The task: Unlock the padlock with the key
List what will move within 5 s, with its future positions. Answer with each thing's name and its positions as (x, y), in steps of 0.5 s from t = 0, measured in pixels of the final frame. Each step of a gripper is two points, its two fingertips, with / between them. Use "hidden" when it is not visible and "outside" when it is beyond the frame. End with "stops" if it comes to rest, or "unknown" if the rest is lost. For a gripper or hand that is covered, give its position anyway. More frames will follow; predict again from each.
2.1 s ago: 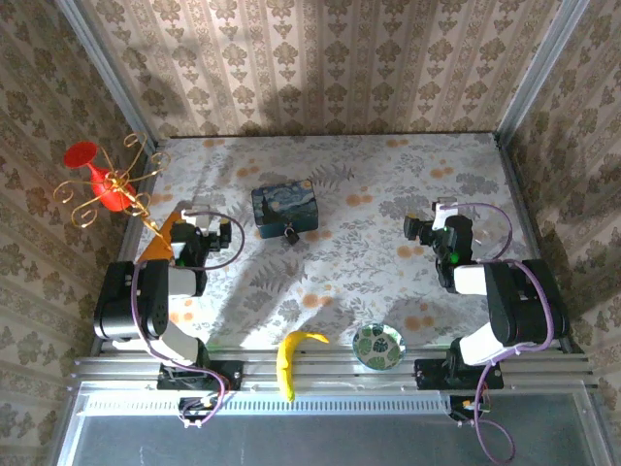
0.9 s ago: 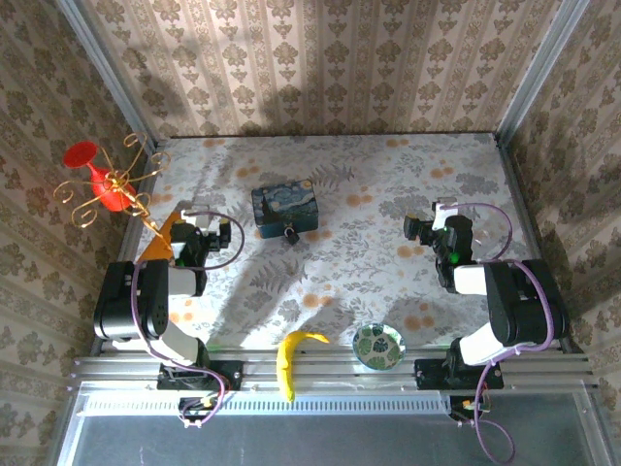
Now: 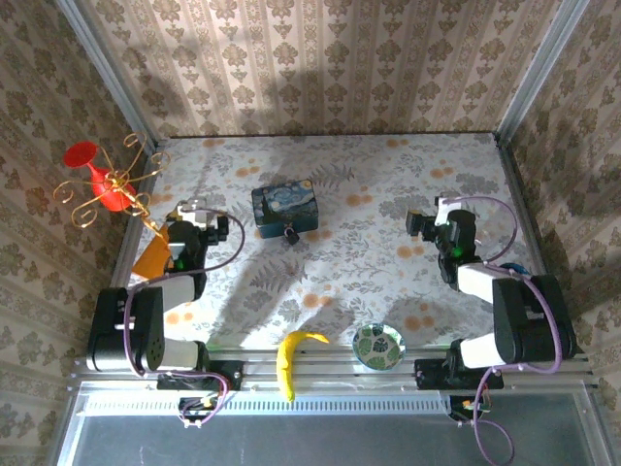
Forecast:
small silver key: (301, 275) (301, 275) (301, 275) (301, 275) (301, 275) (301, 275) (301, 275) (301, 275) (300, 274) (303, 266) (318, 249)
robot's left gripper: (183, 211)/(219, 212) (199, 202)/(235, 205) (222, 207)/(256, 204) (243, 223)/(273, 218) (263, 229)/(291, 224) (251, 225)/(280, 217) (239, 232)/(269, 223) (235, 236)/(266, 226) (233, 234)/(264, 224) (228, 228)/(259, 219) (248, 221)/(276, 221)
robot's right gripper: (415, 211)/(448, 211) (422, 198)/(456, 206) (380, 206)/(414, 211) (337, 219)/(369, 221) (316, 243)/(335, 240) (293, 269)/(305, 265) (285, 267)/(294, 264) (286, 268)/(291, 266) (289, 269)/(290, 268) (300, 260)/(300, 259) (325, 235)/(325, 235)

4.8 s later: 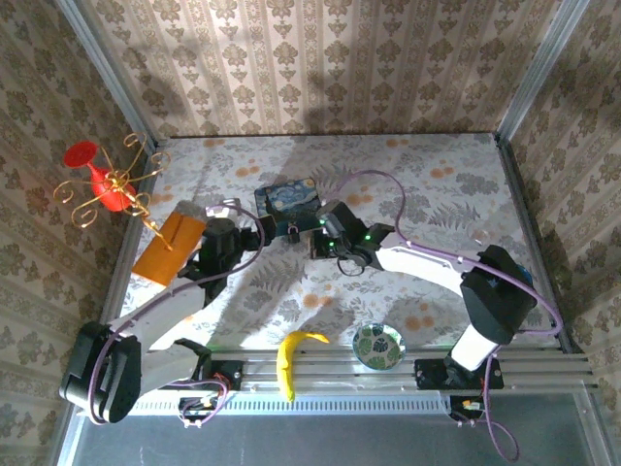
small silver key: (313, 255) (324, 240) (330, 230) (330, 229) (330, 228) (330, 227) (326, 225) (322, 225) (331, 218) (332, 212) (322, 207)
robot's left gripper: (236, 222)/(268, 217) (275, 222)/(300, 232) (312, 226)/(323, 239) (323, 218)/(332, 232) (331, 224)/(332, 224) (326, 219)/(326, 219) (322, 218)/(322, 218) (322, 220)/(322, 220) (316, 214)/(327, 228) (290, 203)/(316, 231) (309, 202)/(315, 211)
robot's right gripper: (314, 243)/(314, 243) (331, 225)/(331, 225) (333, 217)/(333, 217) (331, 217)/(331, 217) (329, 215)/(329, 215) (328, 215)/(342, 222) (324, 216)/(338, 223) (320, 221)/(325, 224) (326, 219)/(326, 219) (334, 208)/(334, 208) (325, 207)/(325, 207)

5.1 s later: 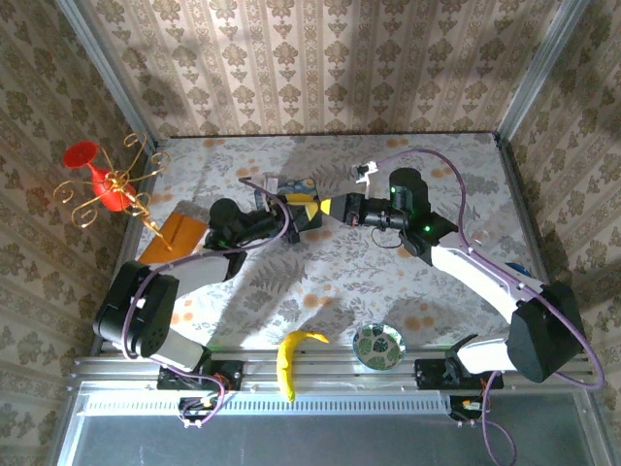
small silver key: (320, 206) (320, 205) (318, 203) (317, 202) (315, 200) (315, 206) (316, 217) (321, 229) (322, 224) (320, 223) (317, 222)
robot's left gripper: (313, 199)/(317, 206) (316, 200)/(318, 207) (316, 201)/(317, 205) (316, 202)/(316, 202) (314, 202)/(315, 204) (310, 206)/(310, 206) (311, 212)/(311, 212) (320, 229)/(320, 230) (319, 223)/(319, 223) (317, 220)/(317, 220) (316, 219)/(316, 219)
robot's right gripper: (323, 206)/(323, 206) (322, 204)/(322, 204) (321, 202)/(321, 202) (321, 202)/(321, 202) (317, 199)/(317, 199) (315, 197)/(317, 197) (333, 205)/(345, 203) (337, 222)/(345, 213) (327, 226)/(331, 218) (322, 229)/(325, 223) (316, 226)/(318, 221)

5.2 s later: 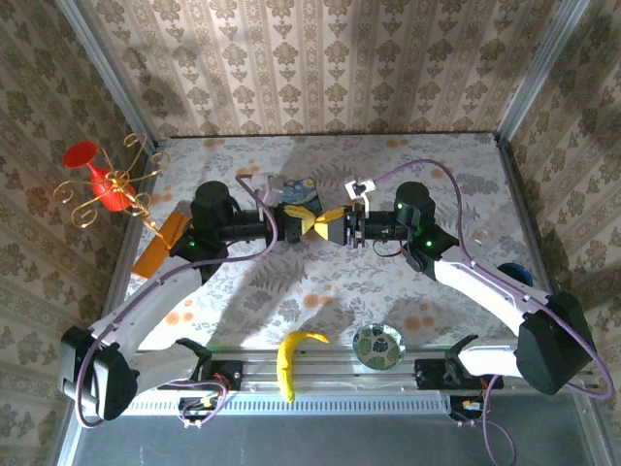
small silver key: (316, 221) (315, 220) (314, 219) (326, 213) (350, 231) (359, 230) (365, 229) stops
robot's left gripper: (314, 219)/(314, 219) (312, 217)/(312, 217) (310, 213)/(311, 219) (270, 193)/(295, 200) (275, 231)/(305, 226) (280, 236)/(307, 233) (282, 230)/(303, 229) (282, 230)/(299, 230) stops
robot's right gripper: (316, 226)/(318, 222) (317, 225)/(318, 223) (319, 221)/(319, 221) (333, 216)/(333, 216) (354, 234)/(354, 234) (366, 232)/(367, 232) stops

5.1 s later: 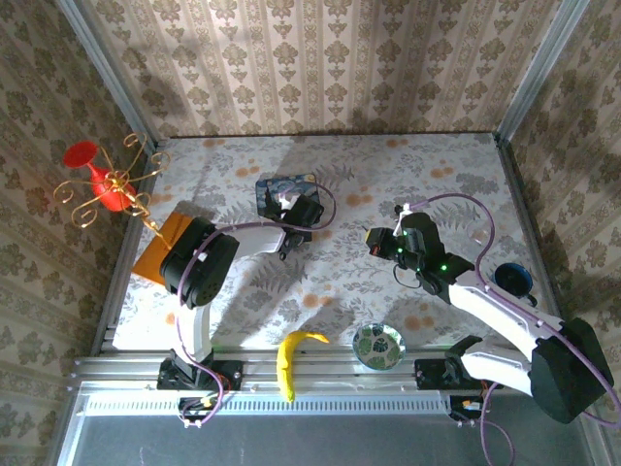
blue painted tin box: (288, 201) (288, 200) (293, 202) (302, 204) (310, 207) stops
small silver key: (365, 230) (365, 232) (358, 237) (348, 245) (337, 252) stops
robot's left gripper: (284, 226)/(300, 225) (287, 225)/(296, 224) (298, 230)/(306, 227) (316, 235)/(323, 231) (322, 236)/(329, 231) (319, 239)/(335, 226) (315, 239)/(334, 227) (308, 235)/(330, 228) (302, 233)/(318, 229) (305, 232)/(318, 229) (313, 232)/(321, 229)
robot's right gripper: (369, 234)/(369, 234) (369, 236)/(369, 236) (364, 252)/(364, 252) (346, 259)/(346, 259) (337, 254)/(338, 254) (341, 254)/(341, 254) stops

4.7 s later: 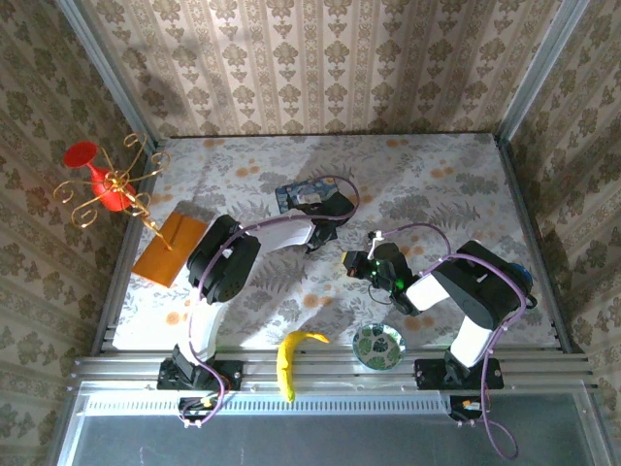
blue painted tin box: (309, 205) (310, 206) (314, 207) (316, 207) (317, 207) (321, 207) (323, 208) stops
small black padlock: hidden hidden (328, 231) (330, 230) (331, 229) (336, 229) (338, 229) stops
small silver key: (343, 252) (339, 253) (337, 249) (337, 246) (338, 244) (343, 244) (347, 243) (346, 241) stops
robot's left gripper: (307, 232)/(318, 229) (317, 233)/(325, 230) (324, 235)/(331, 230) (327, 235)/(333, 230) (329, 232)/(334, 227) (334, 231)/(340, 225) stops
robot's right gripper: (346, 254)/(346, 254) (342, 256)/(342, 256) (341, 250)/(341, 250) (342, 248)/(342, 248) (341, 246)/(341, 247) (349, 252)/(349, 252) (351, 244)/(351, 244) stops

